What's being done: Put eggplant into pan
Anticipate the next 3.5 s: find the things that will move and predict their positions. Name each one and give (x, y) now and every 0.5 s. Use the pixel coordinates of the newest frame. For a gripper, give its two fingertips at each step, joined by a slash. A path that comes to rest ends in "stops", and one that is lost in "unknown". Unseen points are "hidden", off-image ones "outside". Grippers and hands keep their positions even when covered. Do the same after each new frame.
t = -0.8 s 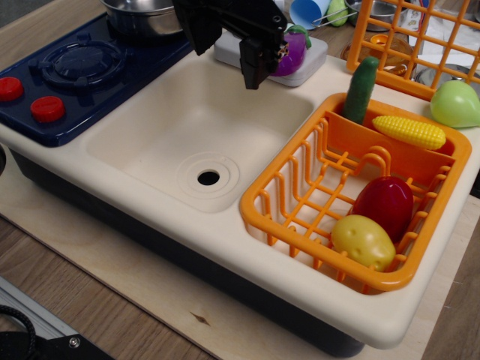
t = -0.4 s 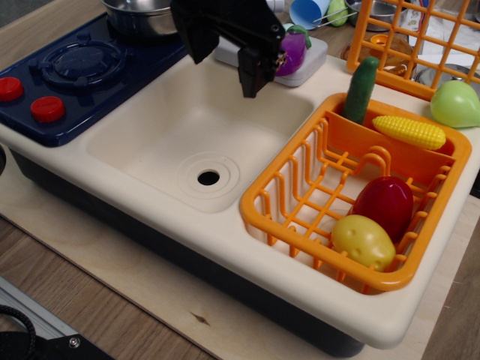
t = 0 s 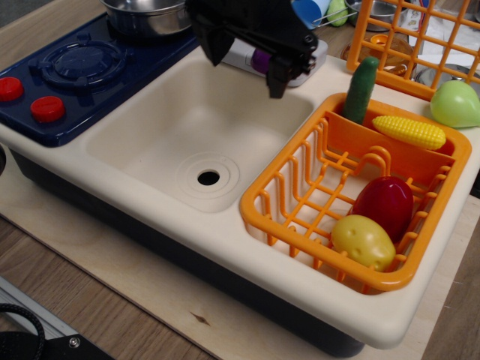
purple toy eggplant: (283, 52) (281, 51) (278, 50) (270, 54) (242, 78) (220, 97) hidden hidden
black robot gripper: (215, 65)/(276, 97) (231, 57)/(288, 87) (246, 48)/(300, 77) (253, 45)/(301, 71) (225, 62)/(261, 82) (203, 76)/(229, 91) outside outside

